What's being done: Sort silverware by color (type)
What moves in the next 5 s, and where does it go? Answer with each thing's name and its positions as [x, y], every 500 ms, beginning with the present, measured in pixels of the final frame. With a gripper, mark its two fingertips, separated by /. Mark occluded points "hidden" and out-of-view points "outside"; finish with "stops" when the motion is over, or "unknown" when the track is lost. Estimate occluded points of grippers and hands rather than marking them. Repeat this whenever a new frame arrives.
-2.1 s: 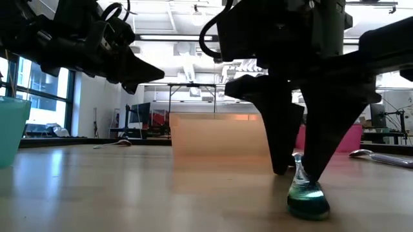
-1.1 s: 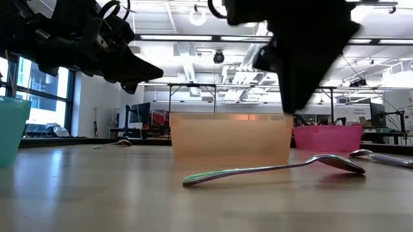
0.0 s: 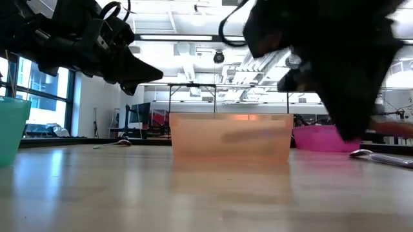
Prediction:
iridescent metal spoon: [324, 130] [321, 116] [319, 101] [318, 92] hidden hidden hidden hidden hidden hidden hidden
silver spoon with gray handle: [384, 159] [384, 159] [384, 159] [384, 159] [384, 159] [384, 159] [384, 159] [384, 159] [382, 158] [377, 157] [362, 149]
robot's left gripper: [163, 75]/[163, 75] [162, 74]/[162, 74] [160, 72]/[160, 72] [160, 72]/[160, 72] [160, 71]/[160, 71] [160, 72]/[160, 71] [160, 73]/[160, 73] [160, 73]/[160, 73] [160, 73]/[160, 73] [159, 76]/[159, 76] [156, 83]/[156, 83]
robot's right gripper: [362, 142]/[362, 142] [308, 50]/[308, 50] [306, 61]/[306, 61] [327, 109]/[327, 109] [327, 127]/[327, 127] [326, 134]/[329, 134] [316, 110]/[317, 110] [339, 120]/[342, 120] [362, 153]/[376, 154] [354, 160]/[356, 160] [334, 145]/[334, 145]

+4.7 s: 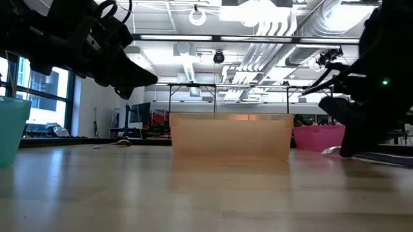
silver spoon with gray handle: [369, 155] [357, 145] [300, 92] [264, 34] [253, 17] [254, 15] [255, 16] [237, 29] [208, 41] hidden hidden
robot's left gripper: [158, 79]/[158, 79] [156, 82]/[156, 82] [155, 68]/[151, 63] [195, 47]/[191, 36] [228, 24]/[224, 5] outside outside [252, 12]/[252, 10] [201, 40]/[200, 38] [29, 48]/[26, 44] outside
robot's right gripper: [345, 156]/[346, 156] [328, 137]/[328, 137] [291, 72]/[291, 72] [257, 10]/[257, 10] outside outside outside outside outside [240, 35]/[240, 35] [241, 35]/[241, 35]

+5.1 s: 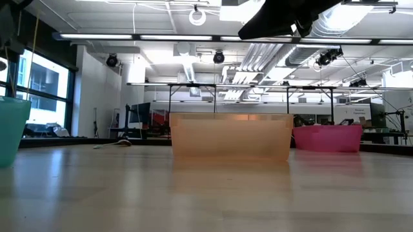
robot's left gripper: outside outside outside outside [124, 23]/[124, 22] [134, 36]/[134, 35] stops
robot's right gripper: [241, 35]/[241, 35] [241, 36]/[241, 36] [242, 37]/[242, 37] [247, 29]/[247, 29] [270, 61]/[270, 61] [369, 109]/[369, 109] outside outside outside outside outside

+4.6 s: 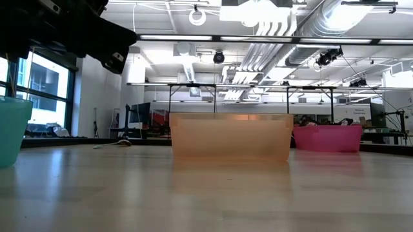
dark slender utensil: hidden hidden hidden [273, 87] [258, 114] [243, 140] [234, 156] stops
robot's left gripper: [136, 37]/[136, 37] [136, 38]/[136, 37] [136, 38]/[136, 37] [136, 38]/[136, 37] [136, 39]/[136, 38] [143, 44]/[142, 44] [146, 54]/[146, 54] [148, 110]/[148, 110] [122, 123]/[129, 124] [113, 137]/[120, 138] [115, 145]/[118, 146]
robot's right gripper: outside outside [376, 114]/[376, 114] [232, 75]/[232, 75] [218, 114]/[218, 114] [216, 110]/[218, 110] [214, 97]/[215, 97] [230, 63]/[230, 63] [233, 66]/[233, 66] stops

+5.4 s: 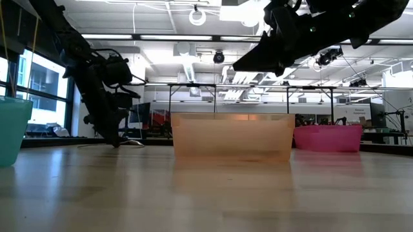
iridescent metal spoon: [112, 144] [139, 96] [147, 31] [147, 22] [152, 22] [163, 22] [215, 43] hidden hidden hidden hidden
robot's left gripper: [118, 144]/[118, 144] [144, 105]/[144, 105] [152, 32]/[152, 32] [156, 11]/[156, 11] [162, 8]/[162, 8] [167, 8]/[166, 6] [157, 29]/[155, 23] [151, 41]/[150, 39] [150, 44]/[150, 43] [151, 46]/[151, 46] [148, 52]/[148, 52]
robot's right gripper: [234, 67]/[234, 67] [232, 59]/[232, 60] [174, 44]/[181, 53] [142, 17]/[151, 29] [145, 23]/[148, 28] [146, 30]/[147, 30] [188, 43]/[188, 43] [294, 90]/[294, 90] [332, 126]/[332, 126] [333, 136]/[335, 135] [321, 123]/[323, 122]

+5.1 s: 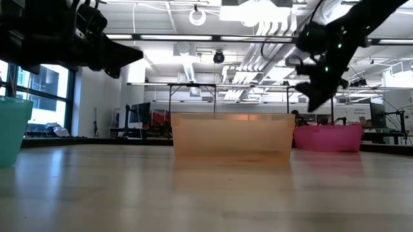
robot's left gripper: [145, 54]/[145, 54] [132, 53]/[132, 53] [122, 52]/[122, 52] [107, 46]/[107, 46] [99, 49]/[99, 49] [105, 51]/[105, 51] [107, 50]/[107, 50] [107, 54]/[107, 54] [107, 54]/[107, 54] [108, 60]/[108, 60] [108, 60]/[108, 60]
robot's right gripper: [312, 115]/[313, 115] [277, 88]/[277, 88] [290, 67]/[290, 67] [310, 55]/[310, 55] [320, 47]/[320, 47] [317, 58]/[317, 58] [316, 63]/[316, 63] [316, 65]/[316, 65] [315, 72]/[315, 72] stops

